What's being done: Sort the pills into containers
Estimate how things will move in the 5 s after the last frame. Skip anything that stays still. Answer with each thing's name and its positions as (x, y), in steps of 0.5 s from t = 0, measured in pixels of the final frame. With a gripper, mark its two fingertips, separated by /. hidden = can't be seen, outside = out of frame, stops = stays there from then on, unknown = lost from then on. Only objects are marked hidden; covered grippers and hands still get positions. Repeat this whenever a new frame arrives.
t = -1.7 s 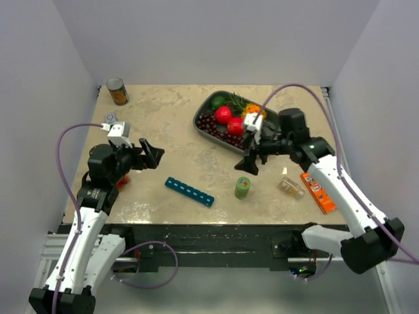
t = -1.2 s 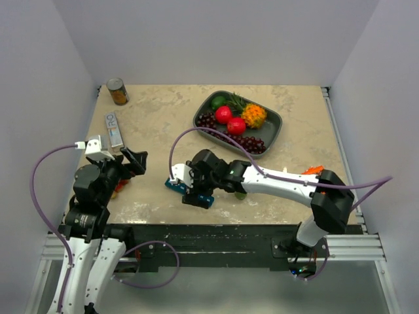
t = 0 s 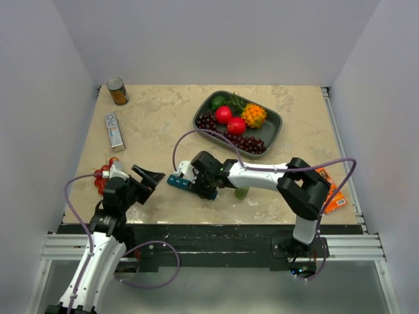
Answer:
teal weekly pill organizer: (192, 186) (187, 176) (186, 179) (186, 179) (184, 177) (182, 178) (181, 177) (183, 178) (183, 179) (183, 179) (183, 182)
robot's left gripper: (154, 188)/(164, 174) (169, 186)/(174, 173) (181, 184)/(184, 176) (183, 179)/(184, 176) (181, 176)/(182, 172) (180, 177)/(181, 173) (180, 177)/(180, 173) (180, 179)/(181, 175) (180, 179)/(181, 175) (180, 178)/(182, 175) (179, 184)/(182, 181)
robot's right gripper: (202, 195)/(205, 186) (197, 185)/(200, 177) (196, 190)/(198, 181) (195, 191)/(198, 181) (204, 187)/(206, 167) (203, 192)/(205, 174) (203, 188)/(203, 180) (204, 189)/(204, 180) (204, 189)/(205, 181) (206, 188)/(206, 180) (209, 184)/(210, 175)

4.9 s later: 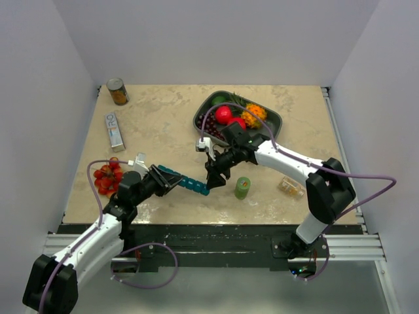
teal weekly pill organizer: (183, 180) (183, 189) (183, 188) (183, 188) (185, 187) (186, 187) (191, 179) (196, 176) (197, 179) stops
robot's left gripper: (180, 179)/(182, 177) (179, 188)/(181, 185) (179, 189)/(181, 185) (180, 187)/(182, 184) (181, 187)/(183, 184) (184, 185)/(186, 183) (188, 178)/(190, 175) (194, 178)/(197, 173) (189, 184)/(195, 176) (186, 179)/(186, 179) (192, 176)/(192, 176)
robot's right gripper: (207, 187)/(207, 179) (208, 188)/(210, 173) (204, 202)/(204, 185) (206, 199)/(207, 186) (211, 186)/(213, 178) (211, 180)/(215, 169) (215, 171)/(220, 154) (215, 177)/(219, 162) (214, 178)/(218, 163) (211, 181)/(211, 179) (209, 180)/(209, 180)

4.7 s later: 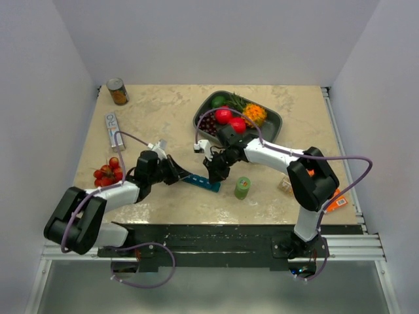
teal weekly pill organizer: (196, 180) (196, 180) (196, 180) (196, 180) (196, 170) (195, 165) (195, 165) (195, 165) (195, 165) (191, 174) (189, 182)
robot's left gripper: (190, 173)/(190, 173) (192, 176)/(192, 176) (192, 175)/(192, 175) (192, 175)/(192, 175) (191, 179)/(191, 179) (190, 171)/(194, 170) (185, 148)/(197, 156) (191, 160)/(200, 171) (190, 159)/(198, 169) (191, 165)/(196, 172) (186, 179)/(191, 186)
robot's right gripper: (210, 182)/(210, 182) (208, 180)/(208, 180) (205, 181)/(206, 180) (205, 178)/(206, 177) (209, 189)/(209, 189) (215, 162)/(216, 154) (227, 167)/(229, 152) (232, 165)/(234, 149) stops

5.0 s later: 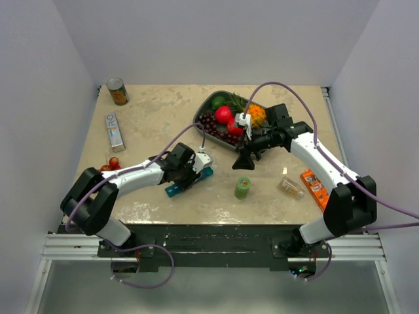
teal weekly pill organizer: (189, 182) (184, 187) stops
green pill bottle: (242, 188) (242, 188) (242, 188) (242, 188) (242, 188) (242, 188) (242, 188) (240, 190) (234, 191) (228, 184) (227, 179)
robot's left gripper: (185, 179)/(191, 186) (179, 184)/(182, 193) (177, 175)/(184, 190) (171, 146)/(190, 164) (197, 158)/(207, 178) (237, 171)/(237, 195) (245, 176)/(243, 196) (246, 180)/(246, 190) (231, 178)/(236, 189) (215, 172)/(224, 179) (217, 169)/(225, 175)
robot's right gripper: (233, 167)/(236, 151) (233, 169)/(236, 152) (235, 169)/(238, 151) (244, 167)/(251, 146) (250, 175)/(256, 155) (256, 170)/(264, 151) (256, 170)/(264, 150) (257, 169)/(266, 150) (257, 180)/(262, 158) (241, 194)/(235, 170) (233, 195)/(227, 173)

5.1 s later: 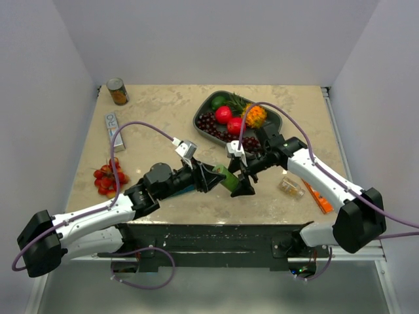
green pill bottle: (227, 179) (225, 177) (228, 180) (230, 186) stops
robot's left gripper: (217, 168)/(225, 174) (216, 167)/(224, 172) (202, 162)/(215, 179) (207, 174)/(213, 199) (214, 175)/(217, 201) (218, 176)/(219, 201) (218, 176)/(219, 202) (219, 175)/(220, 201) (225, 175)/(225, 199) (228, 178)/(228, 193) (224, 178)/(229, 188)
robot's right gripper: (231, 195)/(226, 174) (225, 188)/(222, 178) (230, 192)/(228, 181) (235, 197)/(231, 185) stops

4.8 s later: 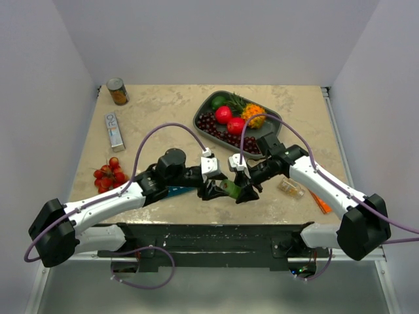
robot's left gripper: (227, 179)/(229, 192) (218, 178)/(226, 177) (208, 177)/(221, 173) (209, 170)/(212, 196) (231, 174)/(230, 197) (230, 185)/(230, 185) (219, 174)/(223, 198) (221, 177)/(225, 199) (225, 183)/(227, 196) (228, 177)/(231, 188) (226, 178)/(230, 189)
robot's right gripper: (236, 200)/(232, 188) (233, 191)/(231, 179) (235, 188)/(235, 176) (237, 193)/(235, 181) stops

